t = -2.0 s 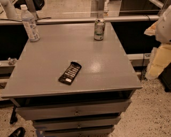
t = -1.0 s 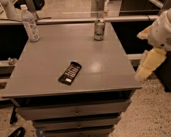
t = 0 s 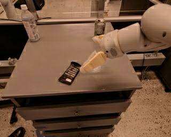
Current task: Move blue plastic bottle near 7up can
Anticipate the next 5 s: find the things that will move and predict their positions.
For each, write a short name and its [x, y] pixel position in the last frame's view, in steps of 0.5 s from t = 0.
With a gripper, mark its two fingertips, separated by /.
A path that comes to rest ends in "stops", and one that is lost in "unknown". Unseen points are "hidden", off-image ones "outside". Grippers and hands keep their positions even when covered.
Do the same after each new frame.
robot gripper: [81, 71]/[93, 39] [78, 68]/[91, 37] [69, 66]/[83, 35] [55, 62]/[71, 32] [44, 57]/[61, 31] [32, 52]/[51, 29] [25, 47]/[46, 26] [25, 43]/[46, 26] [26, 40]/[48, 25] [23, 37]/[46, 23] [24, 34]/[40, 24]

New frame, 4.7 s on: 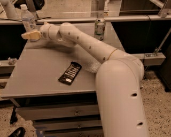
clear plastic bottle with blue label: [30, 24] [30, 24] [33, 24] [38, 24] [45, 24] [61, 29] [77, 33] [94, 33] [109, 32] [110, 29] [114, 26]
robot gripper: [22, 36]/[45, 23] [25, 33]/[38, 25] [30, 32]/[38, 26] [35, 32]/[44, 27] [42, 33]/[51, 28] [58, 38]/[67, 32] [73, 43]/[82, 36] [90, 44]/[100, 37] [103, 43]/[114, 37] [105, 41]/[116, 35] [108, 37]/[119, 31]

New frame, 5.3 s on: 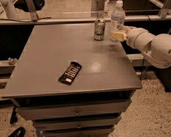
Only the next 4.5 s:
clear plastic bottle with blue label: [117, 23] [118, 24] [115, 25] [113, 25] [113, 26] [113, 27] [114, 26] [117, 26] stops
robot gripper: [112, 34]/[122, 28] [112, 35]/[123, 29] [109, 35]/[119, 29] [107, 35]/[118, 29] [107, 36]/[118, 30] [108, 36]/[118, 31] [109, 36]/[119, 31] [110, 36]/[124, 31] [111, 37]/[133, 29] [111, 38]/[139, 27]

